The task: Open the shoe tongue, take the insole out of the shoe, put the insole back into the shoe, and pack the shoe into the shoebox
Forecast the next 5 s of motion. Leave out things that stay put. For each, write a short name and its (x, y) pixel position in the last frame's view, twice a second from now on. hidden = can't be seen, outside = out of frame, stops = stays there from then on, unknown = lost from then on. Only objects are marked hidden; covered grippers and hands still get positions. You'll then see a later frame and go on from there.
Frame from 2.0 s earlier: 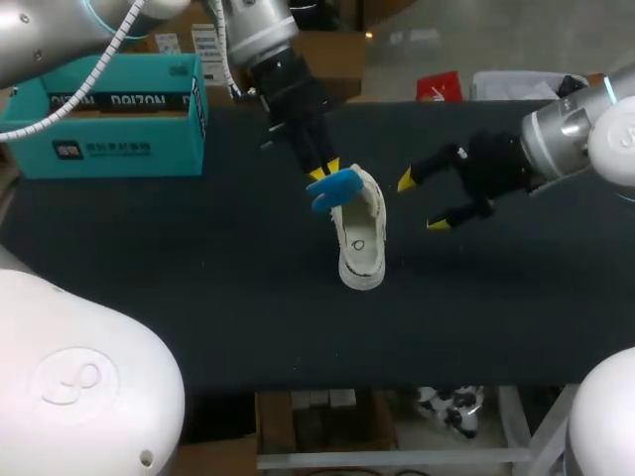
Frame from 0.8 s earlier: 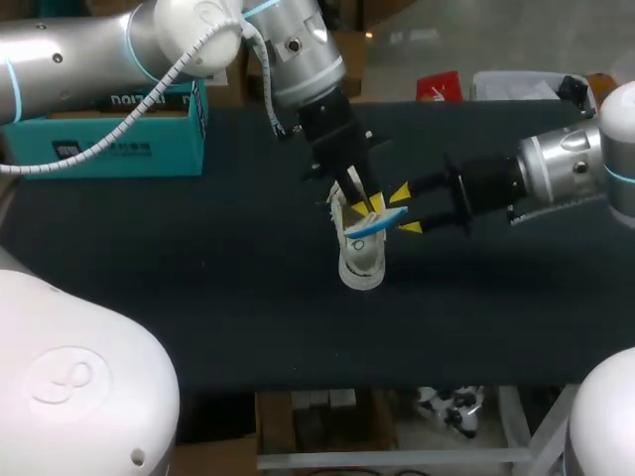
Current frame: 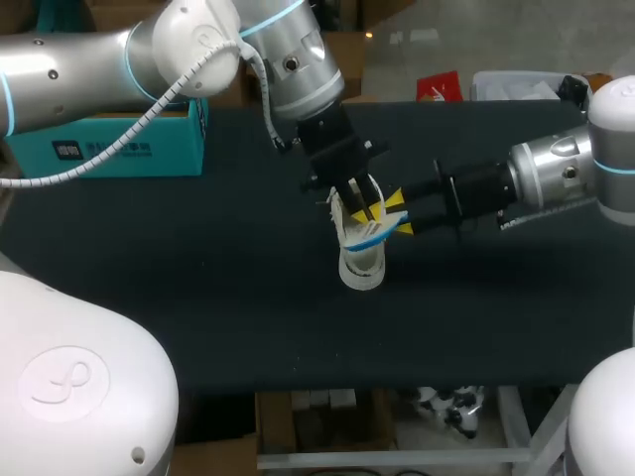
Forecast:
white insole with blue underside: (373, 233) (373, 235) (378, 242) (391, 245) (388, 248) (385, 251) (383, 250) (380, 249) (378, 248) (375, 248) (369, 245)
robot's left gripper: (373, 215) (373, 217) (364, 209) (314, 174) (296, 166) (300, 164) (300, 163) (300, 163) (299, 172) (297, 189) (311, 209)
robot's right gripper: (394, 218) (394, 220) (395, 224) (401, 228) (400, 231) (392, 238) (389, 239) (388, 239) (387, 239) (384, 237) (381, 235)

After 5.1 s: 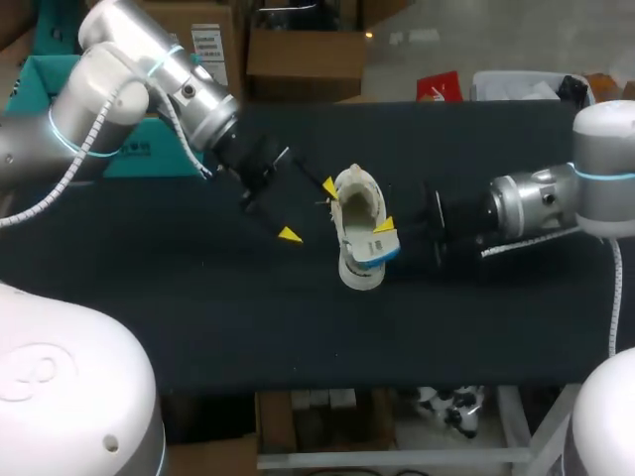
white insole with blue underside: (368, 245) (362, 245) (357, 241) (356, 244) (357, 243) (357, 240) (355, 236) (358, 232) (361, 233) stops
robot's left gripper: (314, 213) (331, 226) (341, 229) (343, 231) (346, 226) (346, 227) (344, 223) (349, 214) (348, 219) (342, 232) (343, 231)

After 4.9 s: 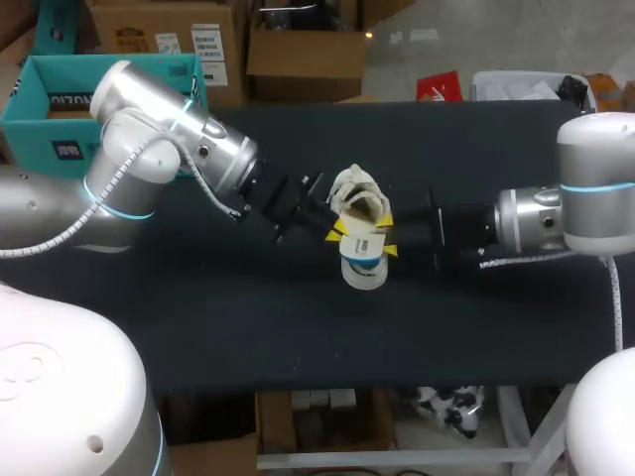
white insole with blue underside: (362, 237) (361, 235) (362, 230) (362, 227) (365, 229) (366, 229) (366, 228) stops
robot's left gripper: (343, 232) (343, 231) (344, 223) (345, 221) (347, 231) (349, 231) (349, 228) (350, 221) (352, 233) stops

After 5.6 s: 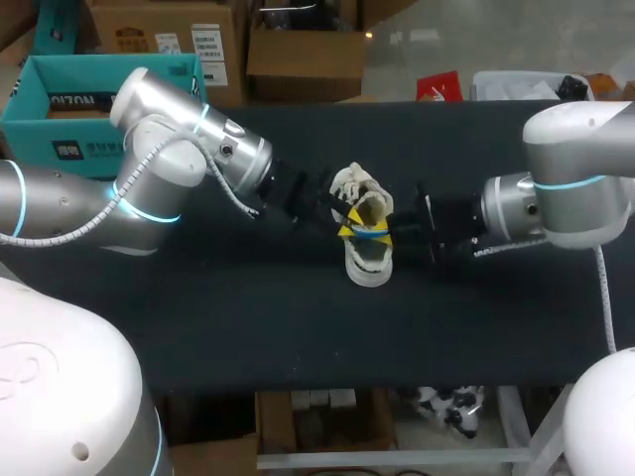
robot's left gripper: (354, 224) (358, 231) (358, 230) (357, 229) (354, 228) (339, 210) (324, 195) (322, 191) (316, 185) (315, 186) (315, 190)
robot's right gripper: (380, 235) (382, 236) (379, 240) (378, 240) (378, 244) (379, 257) (381, 252) (373, 244) (371, 257) (367, 245) (399, 233)

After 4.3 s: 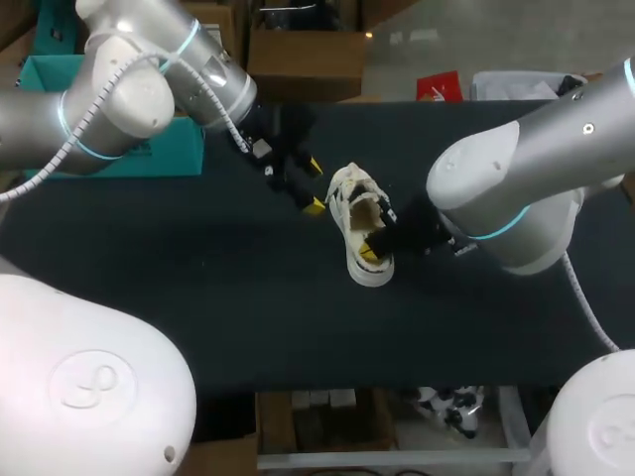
black and white canvas shoe: (363, 224) (363, 224) (363, 224) (363, 224) (363, 224) (363, 224) (363, 224) (364, 224) (361, 218) (346, 188) (302, 142)
white insole with blue underside: (367, 232) (367, 232) (367, 232) (367, 232) (367, 232) (367, 232) (367, 232) (368, 232) (364, 226) (344, 197) hidden
robot's left gripper: (316, 186) (315, 188) (318, 191) (326, 200) (329, 198) (338, 208) (345, 214) (346, 208) (353, 209) (348, 183) (293, 111)
robot's right gripper: (367, 253) (382, 235) (426, 226) (439, 223) (442, 222) (458, 208) (472, 211) (478, 214) (490, 226) (497, 232) (497, 232)

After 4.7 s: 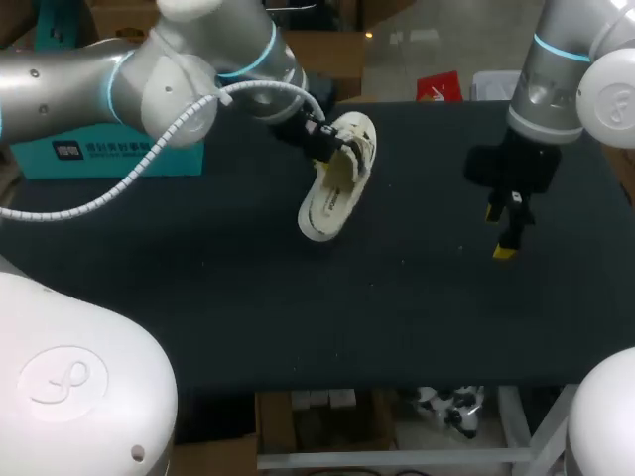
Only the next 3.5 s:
black and white canvas shoe: (339, 176) (277, 120) (219, 76) (178, 79) (138, 83) (106, 90) (111, 108) (113, 115)
robot's left gripper: (326, 158) (275, 77) (187, 32) (105, 14) (79, 26) (86, 61) (92, 85) (99, 83)

